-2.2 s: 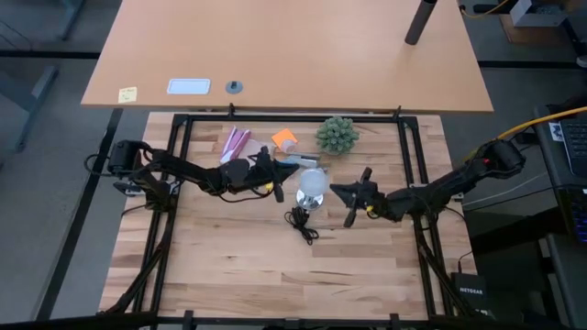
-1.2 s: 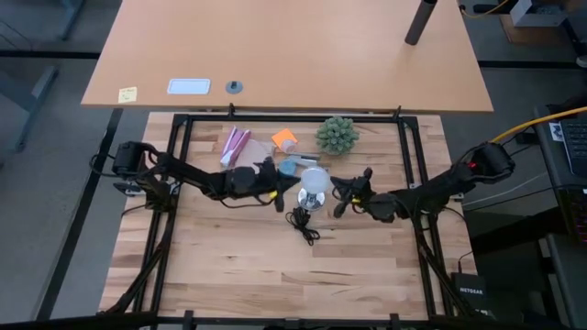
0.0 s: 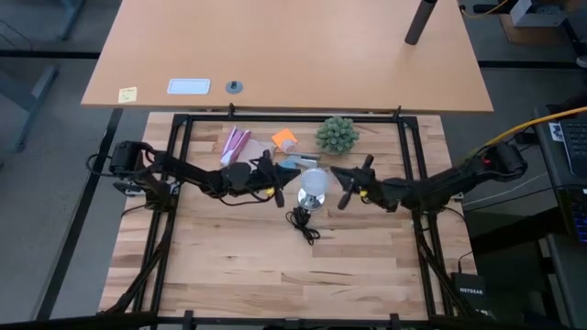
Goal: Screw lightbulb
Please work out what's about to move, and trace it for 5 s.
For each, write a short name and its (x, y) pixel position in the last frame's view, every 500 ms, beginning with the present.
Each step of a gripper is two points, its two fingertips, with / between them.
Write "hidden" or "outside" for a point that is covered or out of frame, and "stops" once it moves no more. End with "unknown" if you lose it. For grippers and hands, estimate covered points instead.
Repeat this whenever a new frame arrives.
bundled black power cord: (303, 225) (303, 225) (303, 225) (308, 224) (310, 223) stops
robot's left gripper: (301, 171)/(301, 171) (300, 167)/(300, 167) (302, 178)/(302, 178) (302, 189)/(302, 189) (302, 189)/(302, 189) (303, 176)/(303, 176) (299, 163)/(299, 163) (301, 174)/(301, 174) (302, 188)/(302, 188) (302, 185)/(302, 185) (300, 168)/(300, 168)
robot's right gripper: (330, 167)/(330, 167) (326, 193)/(326, 193) (327, 190)/(327, 189) (327, 178)/(328, 178) (325, 170)/(325, 170) (336, 167)/(336, 167) (328, 185)/(329, 184) (328, 179)/(328, 179) (325, 172)/(326, 171) (328, 167)/(328, 166) (332, 182)/(332, 181)

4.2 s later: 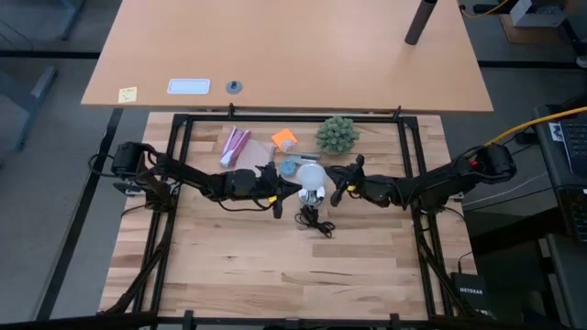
robot's left gripper: (302, 186)/(302, 186) (301, 180)/(301, 180) (299, 162)/(299, 162) (302, 169)/(302, 169) (304, 180)/(304, 180) (304, 185)/(304, 185) (306, 180)/(306, 180) (303, 161)/(303, 161) (305, 167)/(305, 167) (307, 181)/(307, 181) (309, 179)/(309, 179)
robot's right gripper: (324, 169)/(324, 169) (334, 167)/(334, 166) (328, 186)/(328, 186) (325, 188)/(326, 187) (330, 179)/(330, 179) (325, 171)/(325, 170) (329, 167)/(329, 167) (331, 184)/(331, 184) (326, 184)/(326, 184) (327, 173)/(327, 173) (327, 166)/(327, 166)

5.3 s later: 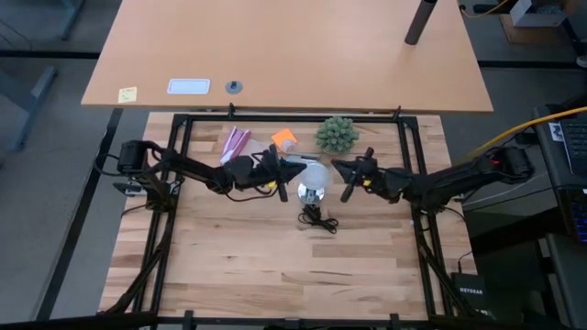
robot's left gripper: (307, 166)/(307, 166) (304, 157)/(304, 157) (304, 165)/(304, 165) (306, 179)/(306, 179) (307, 182)/(307, 182) (308, 176)/(308, 176) (305, 158)/(305, 158) (304, 164)/(304, 164) (305, 173)/(305, 173) (306, 189)/(306, 189) (306, 185)/(306, 185)
robot's right gripper: (332, 161)/(332, 161) (324, 186)/(324, 186) (324, 185)/(325, 184) (330, 175)/(330, 174) (328, 165)/(328, 165) (333, 157)/(333, 157) (330, 184)/(330, 183) (323, 193)/(323, 192) (327, 183)/(327, 183) (330, 175)/(331, 175) (325, 169)/(326, 168)

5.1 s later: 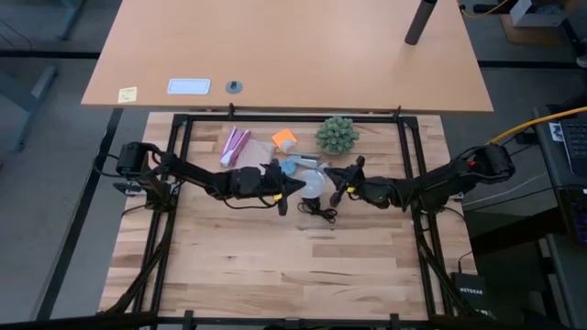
white light bulb: (310, 183) (307, 183) (298, 184) (288, 185) (284, 185) stops
robot's left gripper: (306, 183)/(306, 183) (304, 181)/(304, 181) (299, 186)/(299, 186) (292, 186)/(292, 186) (284, 170)/(284, 170) (235, 150)/(235, 150) (234, 166)/(234, 166) (241, 181)/(241, 181) (238, 184)/(238, 184) (234, 189)/(234, 189) (233, 182)/(233, 182)
robot's right gripper: (324, 169)/(325, 169) (321, 175)/(321, 175) (315, 182)/(316, 181) (312, 181)/(312, 181) (331, 165)/(331, 164) (376, 141)/(376, 141) (363, 157)/(363, 157) (358, 173)/(358, 173) (356, 178)/(356, 177) (356, 180)/(356, 179) (365, 172)/(365, 172)

